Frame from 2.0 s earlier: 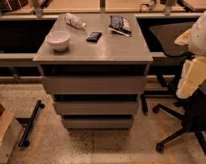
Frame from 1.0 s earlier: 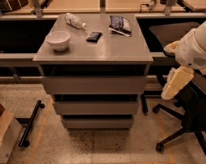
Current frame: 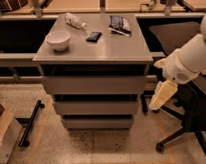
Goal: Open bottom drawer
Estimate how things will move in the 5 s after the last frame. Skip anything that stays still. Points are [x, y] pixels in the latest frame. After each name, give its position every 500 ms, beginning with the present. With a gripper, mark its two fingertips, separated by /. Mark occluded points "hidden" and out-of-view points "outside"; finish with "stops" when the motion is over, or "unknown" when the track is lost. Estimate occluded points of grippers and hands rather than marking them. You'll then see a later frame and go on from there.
white robot gripper with yellow fingers: [153, 107]/[155, 65] [139, 114]/[142, 76] [135, 116]/[138, 80] [133, 119]/[137, 84] [129, 124]/[134, 92] [127, 127]/[131, 96] [126, 128]/[130, 98] [128, 133]/[132, 104] [128, 137]/[132, 110] [127, 139]/[132, 113] [127, 140]/[133, 115]

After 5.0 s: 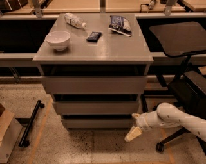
grey drawer: [98, 122] [98, 122] [98, 122] [98, 122] [98, 122] [98, 122] [98, 122] [98, 122] [98, 122] [97, 124] [98, 127]
white robot gripper with yellow fingers: [127, 140]/[133, 115] [120, 136]/[126, 114] [118, 135]/[124, 115] [118, 137]/[124, 118] [117, 138]/[124, 120] [117, 136]/[124, 120] [117, 134]/[124, 118] [115, 132]/[121, 116] [113, 129]/[119, 116] [113, 126]/[118, 118] [114, 125]/[114, 123]

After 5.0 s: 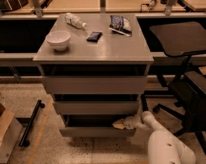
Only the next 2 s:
grey drawer: [98, 127] [97, 128] [97, 129] [97, 131] [97, 135]
white robot gripper with yellow fingers: [114, 125]/[114, 123] [114, 127]/[114, 125] [114, 129]/[115, 127] [115, 134]/[120, 127] [115, 140]/[126, 128]

